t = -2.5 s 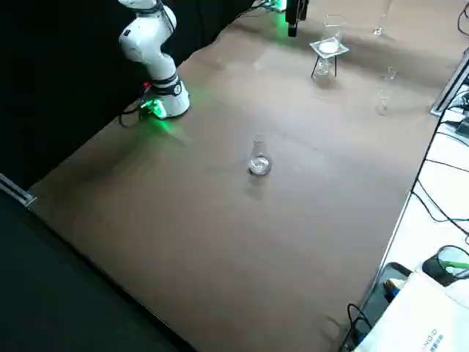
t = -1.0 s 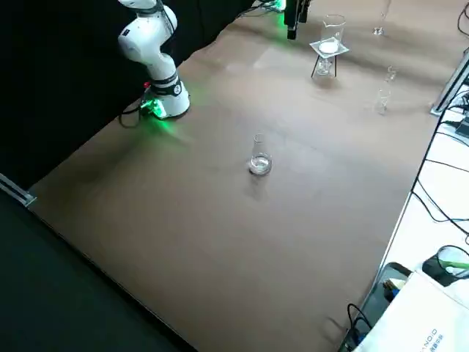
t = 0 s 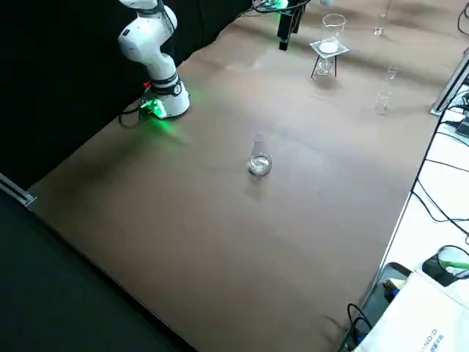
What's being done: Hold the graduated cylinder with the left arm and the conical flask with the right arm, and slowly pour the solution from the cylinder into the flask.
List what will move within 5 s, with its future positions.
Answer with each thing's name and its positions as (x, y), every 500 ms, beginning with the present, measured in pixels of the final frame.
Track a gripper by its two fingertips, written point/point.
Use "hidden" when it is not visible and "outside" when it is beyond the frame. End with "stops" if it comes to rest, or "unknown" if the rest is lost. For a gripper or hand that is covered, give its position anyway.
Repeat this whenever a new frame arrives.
clear glass graduated cylinder: (383, 14) (383, 14) (383, 14) (383, 14) (383, 14) (383, 14) (383, 14) (383, 14) (386, 10) (390, 7) (393, 3)
robot's left gripper: outside outside outside/(399, 4) outside/(394, 1) outside/(392, 4) outside/(389, 4) (379, 1)/(387, 4) (385, 0)/(391, 2) (385, 1)/(391, 2) outside/(394, 0) outside
robot's right gripper: (282, 50)/(292, 34) (277, 51)/(286, 35) (293, 73)/(295, 55) (294, 88)/(289, 65) (287, 113)/(275, 89) (273, 141)/(257, 118) (270, 156)/(253, 135) (262, 170)/(243, 154) (266, 173)/(247, 159) (268, 174)/(250, 162) (267, 173)/(249, 162)

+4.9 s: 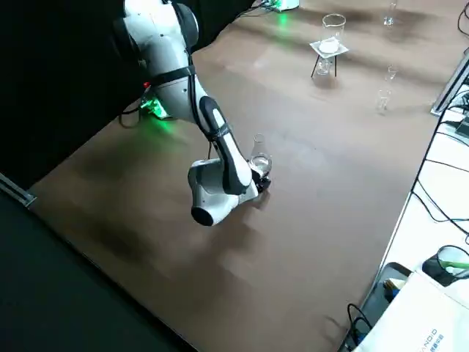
clear glass conical flask: (259, 157) (259, 157) (259, 157) (259, 156) (259, 156) (262, 158) (269, 150) (277, 141) (285, 127) (295, 110) (304, 91)
clear glass graduated cylinder: (393, 4) (396, 2) (396, 1) (391, 1) (386, 1) (377, 0) (371, 0) (365, 0) (358, 0) (353, 0) (351, 1)
robot's left gripper: outside outside outside outside outside outside outside outside/(360, 2) (350, 1)/(357, 3) stops
robot's right gripper: (268, 173)/(249, 163) (268, 169)/(250, 159) (270, 166)/(250, 156) (272, 164)/(252, 156) (272, 164)/(252, 157) (274, 166)/(255, 158) (282, 163)/(262, 156) (290, 154)/(268, 145) (296, 144)/(274, 134) (303, 132)/(280, 121) (306, 114)/(283, 102)

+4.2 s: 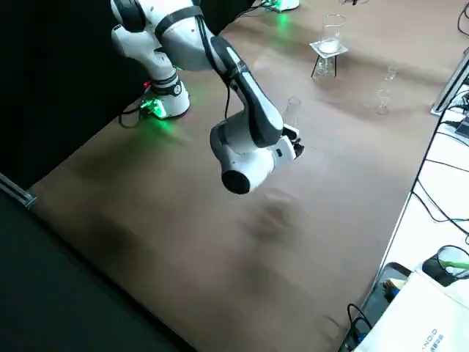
clear glass conical flask: (289, 121) (299, 102) (308, 83) (315, 66) (323, 48) (329, 34) (332, 28) (333, 24) (334, 21) hidden hidden
robot's right gripper: (298, 140)/(275, 130) (304, 123)/(281, 111) (308, 107)/(285, 95) (315, 92)/(293, 79) (323, 74)/(300, 60) (324, 68)/(300, 54) (327, 65)/(304, 53) (331, 60)/(307, 49) (331, 58)/(307, 47) (333, 54)/(310, 44) (333, 51)/(309, 42)

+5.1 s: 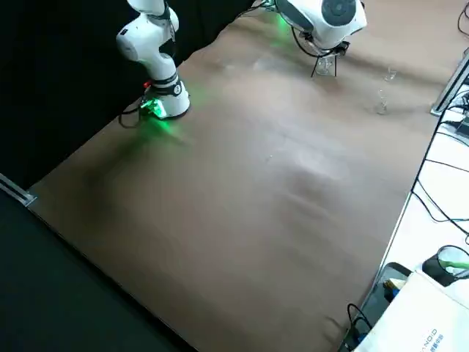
clear glass graduated cylinder: hidden hidden hidden hidden (382, 1) (386, 1) (388, 2) (386, 5) (384, 8) (381, 12) (381, 14)
robot's left gripper: (351, 4)/(358, 5) (351, 4)/(358, 5) (351, 4)/(358, 6) outside outside outside outside outside outside (383, 1)/(389, 3) outside/(394, 3)
robot's right gripper: (333, 51)/(310, 41) (336, 46)/(313, 35) (336, 41)/(314, 30) (335, 36)/(315, 23) (335, 32)/(316, 19) (333, 30)/(314, 18) (331, 31)/(312, 20) (331, 30)/(312, 19) (330, 32)/(311, 22) (329, 36)/(310, 27) (327, 37)/(308, 28)

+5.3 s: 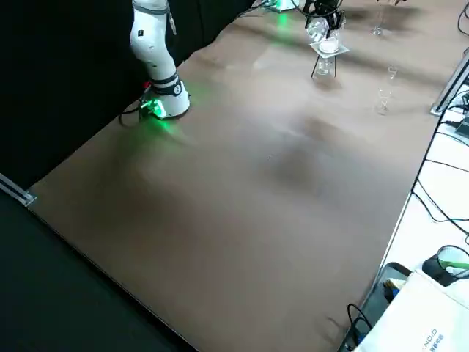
robot's left gripper: outside/(397, 2) outside outside outside outside outside outside outside outside outside outside
robot's right gripper: (326, 38)/(308, 29) (326, 37)/(308, 29) (328, 33)/(309, 26) (329, 29)/(310, 23) (329, 28)/(310, 23) (330, 28)/(310, 24) stops

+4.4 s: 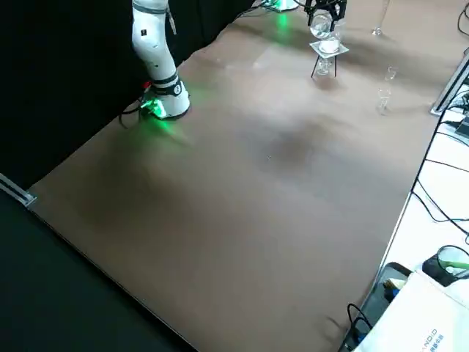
clear glass conical flask: (322, 22) (324, 21) (325, 21) (327, 20) (333, 26) (329, 43) (326, 59) (320, 81) (312, 104) (302, 126) (294, 142)
robot's right gripper: (331, 31)/(311, 27) (331, 32)/(311, 26) (332, 31)/(313, 24) (334, 32)/(315, 23) (341, 38)/(321, 27) (338, 58)/(317, 45) (332, 77)/(308, 65) (319, 107)/(296, 95) (311, 132)/(289, 121) (303, 148)/(282, 137) (296, 159)/(276, 148)

